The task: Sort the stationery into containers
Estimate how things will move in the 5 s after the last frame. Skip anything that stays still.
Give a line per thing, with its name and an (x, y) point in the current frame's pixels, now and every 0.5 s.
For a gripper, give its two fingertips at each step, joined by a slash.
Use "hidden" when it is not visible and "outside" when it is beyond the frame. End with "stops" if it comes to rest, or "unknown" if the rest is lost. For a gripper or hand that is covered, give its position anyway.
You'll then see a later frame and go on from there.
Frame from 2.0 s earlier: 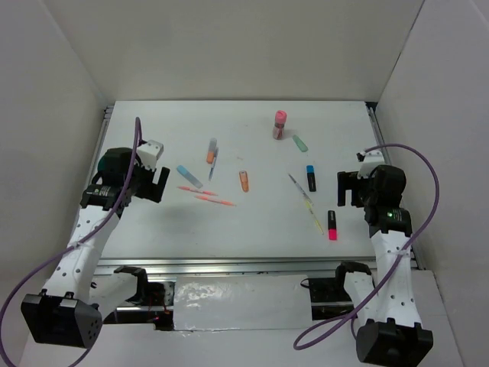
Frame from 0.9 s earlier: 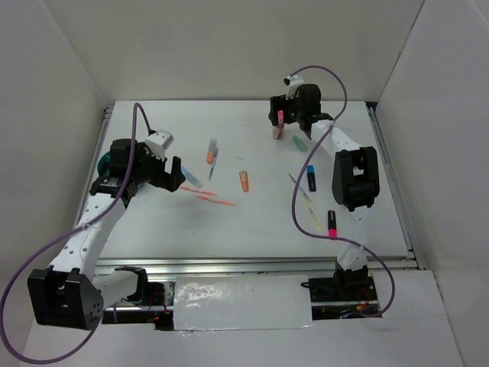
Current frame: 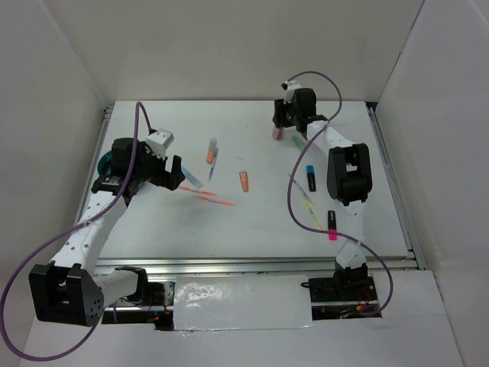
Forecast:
pink-capped clear tube: (279, 125) (248, 138) (224, 194) (213, 205) (213, 205) (215, 206) (215, 206) (215, 206) (215, 206) (215, 204) (196, 194)
robot's left gripper: (163, 166)/(184, 176) (141, 160)/(164, 167) (133, 173)/(154, 177) (135, 174)/(156, 179) (136, 175)/(156, 180) (137, 175)/(157, 180) (146, 178)/(164, 188) (194, 193)/(204, 208) (208, 189)/(216, 206) (213, 194)/(219, 205) (207, 188)/(213, 197)
robot's right gripper: (273, 120)/(283, 118) (247, 132)/(256, 124) (208, 212)/(212, 200) (204, 206)/(210, 195) (203, 207)/(209, 197) (199, 211)/(211, 193) (204, 192)/(220, 173) (267, 150)/(287, 135) (283, 167)/(302, 156) stops

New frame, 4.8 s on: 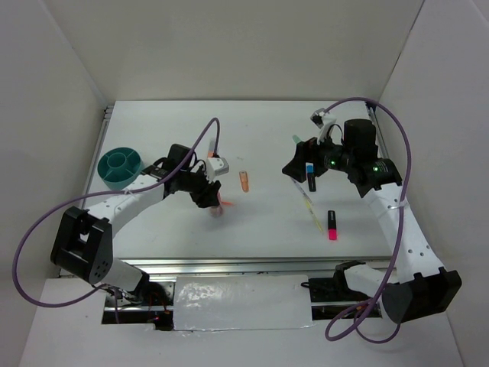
pink-capped clear tube: (215, 203) (168, 179) (121, 155) (109, 149) (109, 150) (112, 155) (116, 160) (117, 162) hidden (117, 162) hidden
robot's left gripper: (214, 194)/(219, 204) (144, 140)/(156, 147) (102, 141)/(115, 143) (101, 141)/(114, 142) (99, 139)/(112, 140) (106, 151)/(118, 151) (111, 157)/(122, 158) (106, 146)/(121, 147) (159, 129)/(174, 131) (174, 172)/(190, 169) (177, 173)/(192, 170)
robot's right gripper: (283, 169)/(301, 158) (281, 174)/(299, 164) (275, 180)/(292, 170) (275, 181)/(292, 171) (275, 182)/(292, 172) (274, 183)/(291, 173) (273, 184)/(291, 175) (273, 183)/(291, 175) (279, 181)/(298, 174) (290, 179)/(310, 175) (292, 180)/(312, 177)

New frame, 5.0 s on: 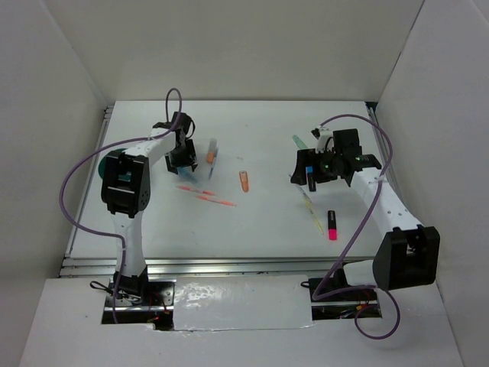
light blue highlighter: (188, 175) (187, 173) (162, 134) (112, 153) (95, 159) (93, 156) (101, 161) (104, 161) (105, 161) (105, 162) (107, 165)
robot's left gripper: (177, 173)/(192, 170) (182, 173)/(189, 172) (177, 132)/(184, 130) (78, 132)/(86, 130) (86, 149)/(93, 146) (84, 147)/(91, 144) (85, 150)/(94, 146) (87, 149)/(102, 142) (166, 101)/(179, 104) (197, 134)/(209, 135) (207, 138)/(218, 139)
robot's right gripper: (292, 180)/(312, 177) (293, 180)/(312, 178) (294, 178)/(314, 175) (292, 175)/(312, 171) (290, 176)/(309, 172) (290, 178)/(308, 175) (290, 176)/(309, 173) (290, 176)/(309, 173) (290, 175)/(309, 174) (299, 169)/(319, 167) (303, 171)/(323, 170)

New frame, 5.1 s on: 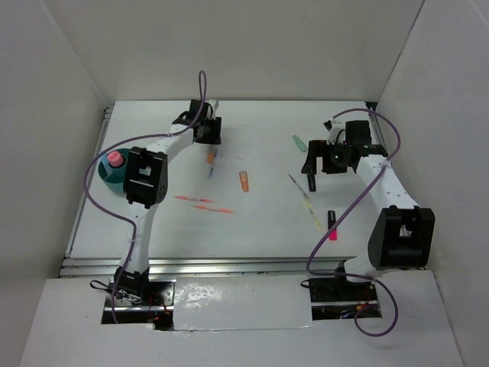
orange-capped clear highlighter: (212, 151) (209, 150) (206, 137) (214, 158) (225, 187) (225, 193) (223, 195) (233, 193) (227, 189) (217, 191) (213, 193)
robot's left gripper: (208, 141)/(219, 142) (208, 143)/(213, 144) (198, 124)/(203, 123) (224, 162)/(228, 161) (233, 176)/(237, 176) (233, 183)/(238, 182) (232, 185)/(236, 184) (170, 134)/(184, 134) (181, 168)/(183, 188) (201, 176)/(202, 190) (211, 179)/(211, 186)
robot's right gripper: (303, 171)/(323, 170) (303, 171)/(323, 170) (285, 174)/(303, 162) (270, 188)/(276, 160) (244, 210)/(239, 193) (231, 210)/(223, 196) (220, 199)/(217, 194) (227, 194)/(227, 189) (217, 183)/(219, 178) (207, 192)/(208, 187) (205, 194)/(206, 189)

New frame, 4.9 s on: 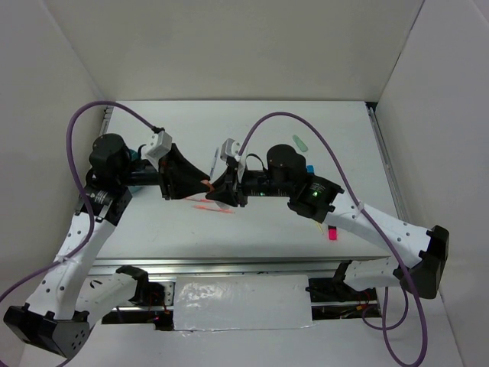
orange-capped clear highlighter: (215, 194) (200, 184) (132, 172) (93, 166) (95, 162) (101, 163) (105, 165) (106, 166) (106, 166) (106, 166) hidden
thin orange pen: (213, 209) (213, 209) (213, 209) (213, 209) (213, 209) (213, 209) (213, 209) (213, 209) (213, 209) (213, 209) (212, 175)
robot's left gripper: (211, 178)/(211, 187) (205, 175)/(206, 181) (112, 147)/(116, 148) (76, 148)/(82, 147) (83, 147)/(89, 147) (91, 144)/(97, 144) (95, 154)/(107, 154) (93, 138)/(109, 139) (111, 129)/(129, 135) (112, 131)/(130, 137) (130, 143)/(142, 145)
robot's right gripper: (205, 194)/(206, 189) (204, 198)/(209, 177) (236, 165)/(251, 144) (247, 166)/(263, 147) (251, 170)/(267, 152) (251, 172)/(266, 154) (240, 177)/(250, 163) (214, 200)/(216, 195) (222, 213)/(224, 208) (225, 213)/(226, 210) (227, 197)/(227, 196)

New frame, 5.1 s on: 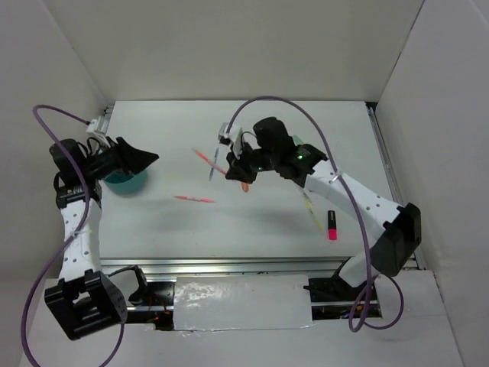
thin orange pen: (211, 163) (200, 154) (181, 145) (162, 135) (113, 115) (110, 115) (119, 134) (122, 141) (111, 151) stops
robot's left gripper: (148, 153)/(157, 154) (179, 145)/(187, 146) (196, 143)/(197, 143) (148, 110)/(148, 110) (102, 94)/(102, 94) (104, 94)/(105, 94) (114, 116)/(115, 115) (117, 125)/(120, 125) (117, 130)/(126, 130) (106, 108)/(122, 109) (104, 107)/(121, 109)
robot's right gripper: (226, 176)/(226, 176) (215, 172)/(216, 172) (209, 176)/(209, 175) (226, 157)/(240, 145) (255, 146)/(272, 135) (263, 149)/(280, 139) (268, 142)/(284, 133) (259, 142)/(274, 132) (220, 158)/(226, 148) (204, 195)/(206, 186) (207, 201)/(208, 194)

